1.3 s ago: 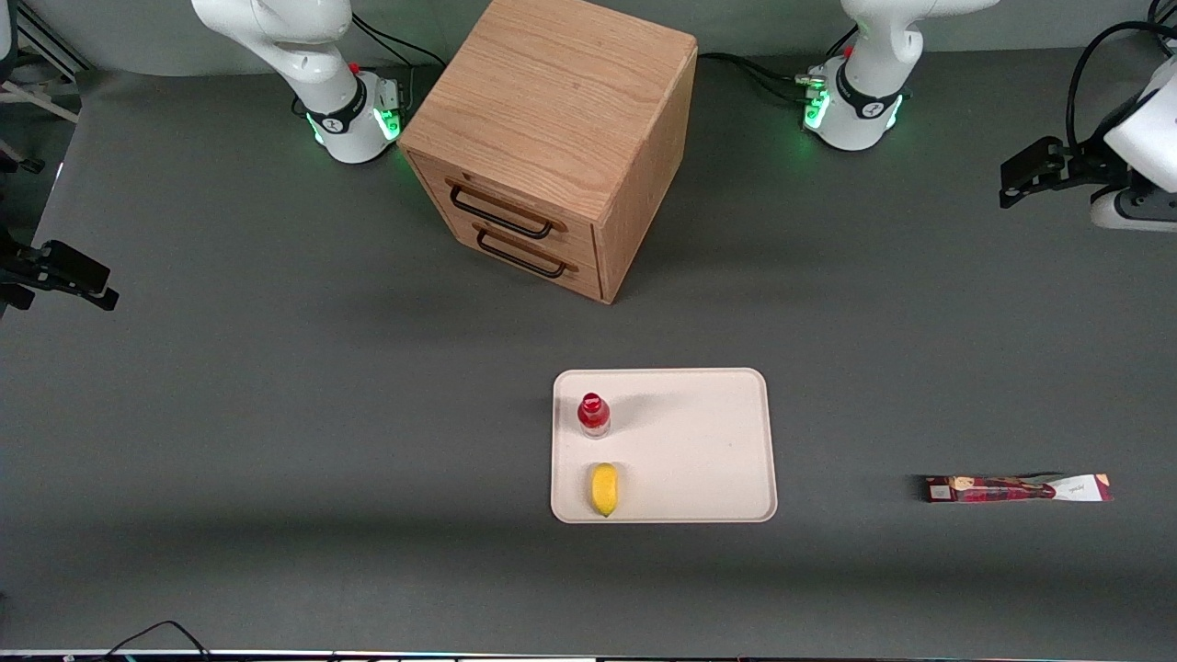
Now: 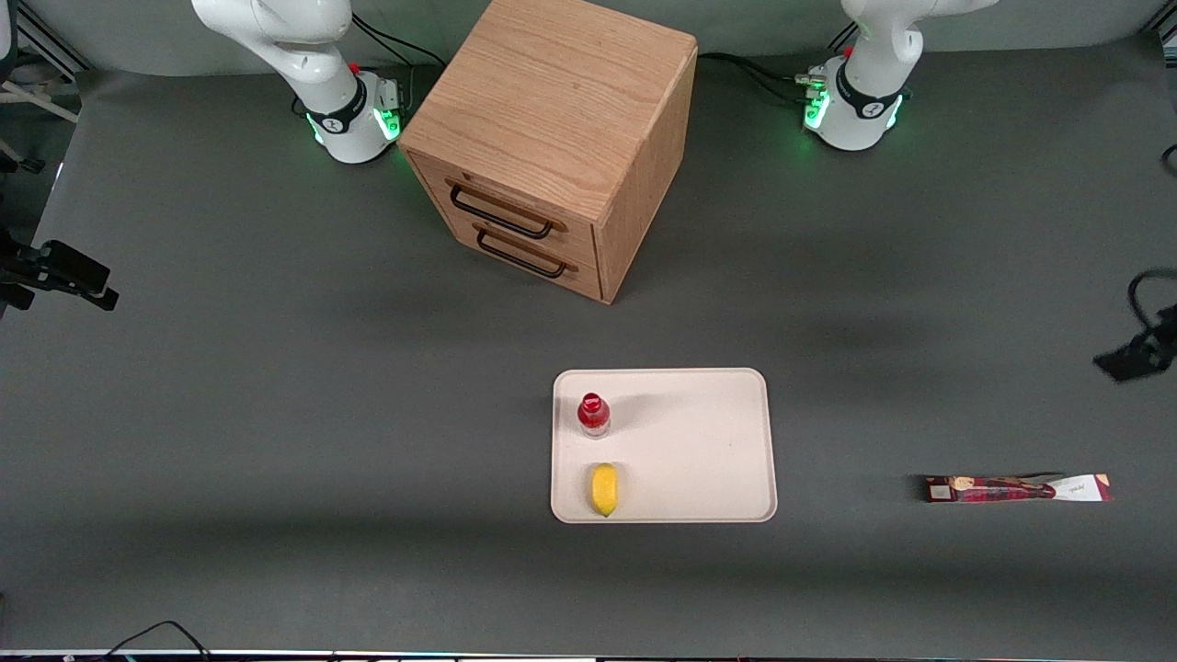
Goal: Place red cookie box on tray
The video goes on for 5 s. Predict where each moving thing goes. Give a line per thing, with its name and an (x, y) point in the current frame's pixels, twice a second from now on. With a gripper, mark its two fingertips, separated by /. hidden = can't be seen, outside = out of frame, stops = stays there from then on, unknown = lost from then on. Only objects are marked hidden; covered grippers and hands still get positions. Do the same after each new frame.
red cookie box: (1017, 487) (1017, 487) (1017, 487) (1020, 495) (1019, 498) (992, 466) (965, 434) (874, 435) (783, 436) (749, 435) (747, 434)
right gripper: (1116, 381)/(1096, 360) (1073, 482)/(1056, 460) (1043, 526)/(1029, 505) (1035, 529)/(1031, 508) (1031, 516)/(1039, 495) (997, 485)/(1011, 466) (964, 454)/(982, 438) (865, 448)/(886, 438) (767, 442)/(791, 438) (760, 440)/(773, 432) (872, 359)/(875, 343)

